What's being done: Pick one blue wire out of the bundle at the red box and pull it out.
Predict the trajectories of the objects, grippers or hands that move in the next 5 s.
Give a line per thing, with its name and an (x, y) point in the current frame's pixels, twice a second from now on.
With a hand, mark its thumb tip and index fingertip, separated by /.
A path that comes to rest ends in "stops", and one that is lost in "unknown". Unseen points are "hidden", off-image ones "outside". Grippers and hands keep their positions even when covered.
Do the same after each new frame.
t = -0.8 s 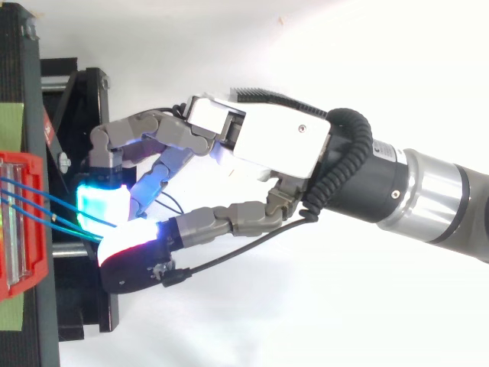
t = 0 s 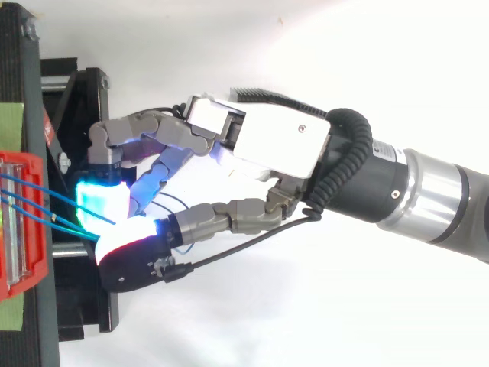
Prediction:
blue wire: (105, 217) (117, 216) (110, 219) (106, 220) (109, 221) (111, 223) (114, 225) (120, 226) (123, 218) (124, 214) (125, 214)
robot hand with glowing fingertips: (105, 247)/(96, 228) (110, 257)/(98, 233) (109, 258)/(95, 236) (104, 250)/(97, 233) (103, 246)/(100, 232) (104, 248)/(101, 233) (116, 253)/(112, 237) (145, 262)/(141, 245) (155, 255)/(152, 238) (156, 250)/(153, 234) (156, 250)/(154, 233)

